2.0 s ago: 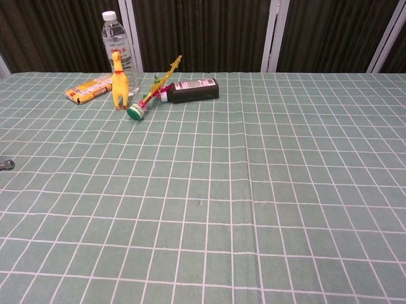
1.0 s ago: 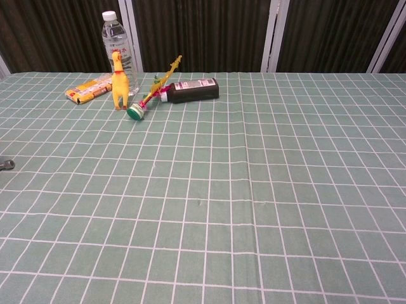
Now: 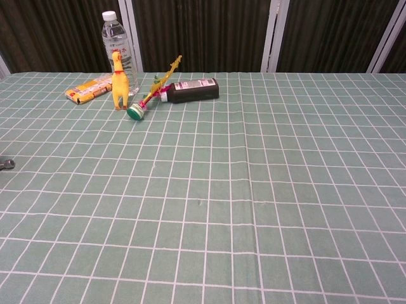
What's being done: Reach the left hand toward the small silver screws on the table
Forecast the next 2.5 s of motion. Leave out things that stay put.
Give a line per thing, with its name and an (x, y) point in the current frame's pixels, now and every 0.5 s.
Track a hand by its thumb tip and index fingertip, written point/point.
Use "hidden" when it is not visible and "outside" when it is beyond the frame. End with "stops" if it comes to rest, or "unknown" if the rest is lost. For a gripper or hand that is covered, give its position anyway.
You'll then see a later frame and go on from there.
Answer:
black left robot hand: outside outside outside (0, 154)/(1, 148) (0, 156)/(8, 144) (2, 147)/(26, 98)

